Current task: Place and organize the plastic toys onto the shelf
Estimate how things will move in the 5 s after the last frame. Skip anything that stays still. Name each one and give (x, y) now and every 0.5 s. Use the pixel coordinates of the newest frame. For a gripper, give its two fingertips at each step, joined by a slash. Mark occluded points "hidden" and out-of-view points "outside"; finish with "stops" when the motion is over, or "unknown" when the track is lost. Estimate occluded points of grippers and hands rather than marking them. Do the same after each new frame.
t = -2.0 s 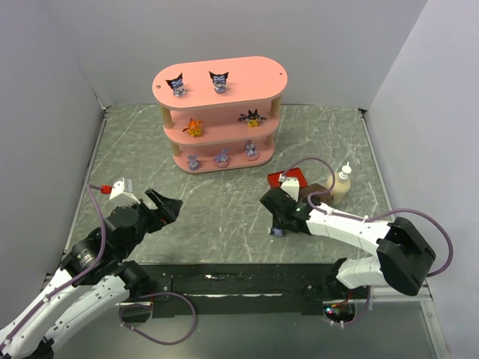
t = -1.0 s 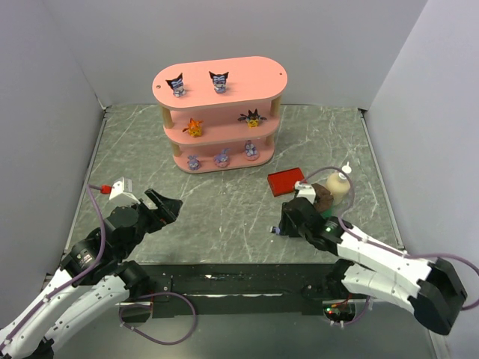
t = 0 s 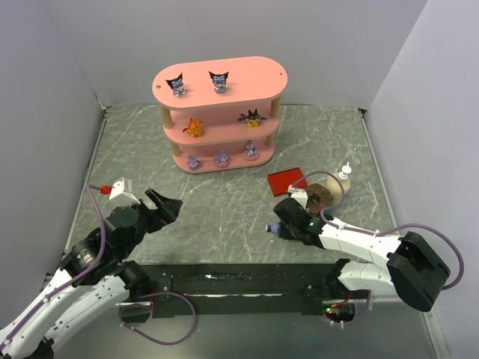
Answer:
small purple and black figurine: (275, 228) (265, 226) (260, 223) hidden hidden hidden hidden hidden hidden hidden hidden
robot's right gripper: (283, 231)/(283, 231) (271, 231)/(271, 231) (263, 231)/(270, 230) (255, 236)/(276, 227) (247, 226)/(264, 219) (252, 225)/(263, 221) (251, 184)/(265, 182) (261, 113)/(277, 112) (256, 97)/(271, 96) (252, 91)/(267, 90) (252, 85)/(267, 84)

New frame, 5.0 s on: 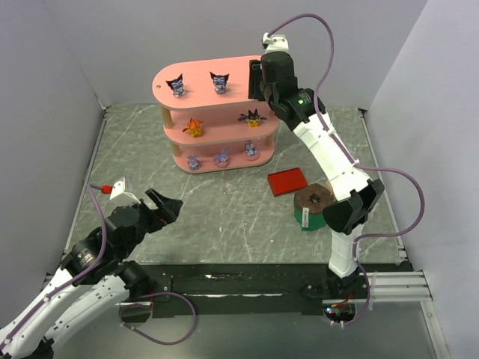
robot's right gripper: (252, 85)/(267, 84) (251, 82)/(266, 82) (251, 81)/(266, 80) (249, 78)/(267, 77) (246, 78)/(270, 76) (253, 72)/(276, 72) (281, 89)/(283, 89) (273, 101)/(273, 101) (266, 97)/(266, 97) (262, 91)/(262, 91) (261, 87)/(261, 87)

